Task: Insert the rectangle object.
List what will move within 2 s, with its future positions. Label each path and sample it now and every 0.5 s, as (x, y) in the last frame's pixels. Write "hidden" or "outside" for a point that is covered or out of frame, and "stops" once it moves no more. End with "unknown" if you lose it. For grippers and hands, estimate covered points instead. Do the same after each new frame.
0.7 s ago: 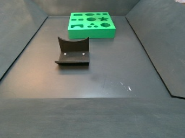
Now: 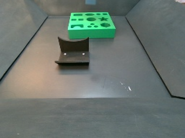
blue rectangular block: (90, 1) (86, 5) (81, 7) (77, 6) (77, 7)

